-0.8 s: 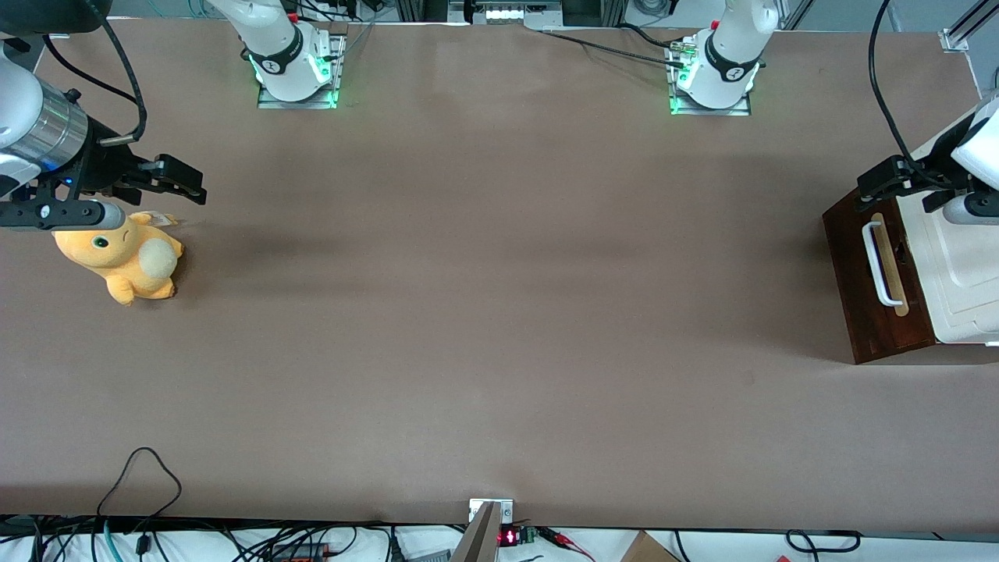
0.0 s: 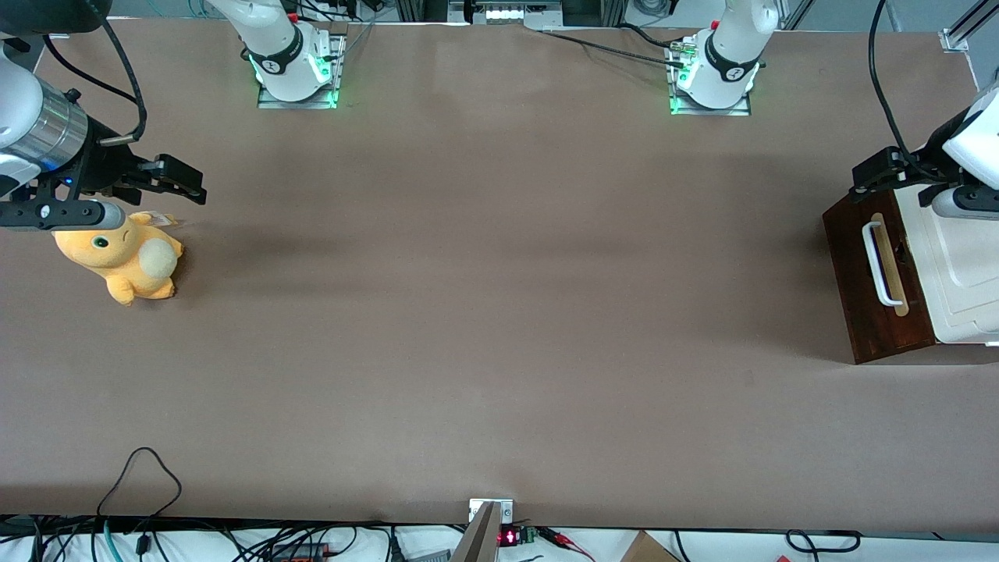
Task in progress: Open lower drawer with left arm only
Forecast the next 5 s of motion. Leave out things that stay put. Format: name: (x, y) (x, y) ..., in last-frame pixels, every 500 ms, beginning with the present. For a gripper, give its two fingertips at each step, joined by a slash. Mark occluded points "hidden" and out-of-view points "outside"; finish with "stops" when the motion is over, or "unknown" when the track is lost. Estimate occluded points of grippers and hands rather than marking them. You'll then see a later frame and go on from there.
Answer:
gripper: (853, 197)/(918, 201) (842, 198)/(913, 197) (797, 218)/(859, 200) (787, 229)/(837, 206) (784, 233)/(833, 212) (809, 246)/(853, 232) (850, 255)/(890, 245) (859, 257)/(897, 249) (862, 260)/(897, 252) (874, 261)/(903, 255) (880, 260)/(898, 256)

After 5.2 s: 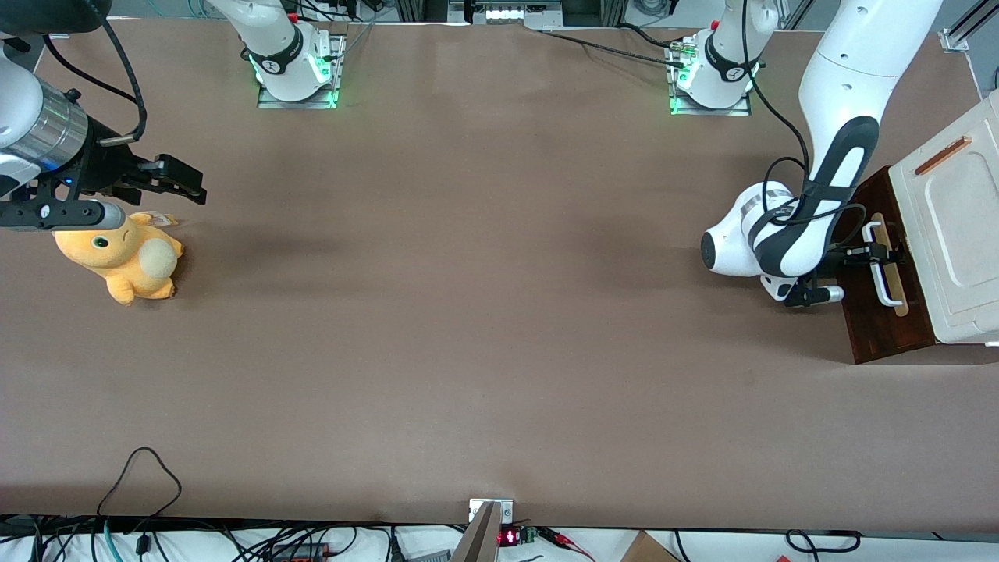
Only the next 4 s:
dark wooden drawer with white handle: (937, 264) (937, 264) (936, 264) (926, 264) (906, 264) (897, 264) (887, 265) stops
gripper: (882, 261)/(897, 257) (880, 262)/(893, 259) (883, 262)/(891, 260) (876, 263)/(884, 261) (848, 266)/(856, 264) (828, 268)/(836, 266) (808, 273)/(830, 268) (761, 262)/(806, 244) (742, 212)/(804, 193)

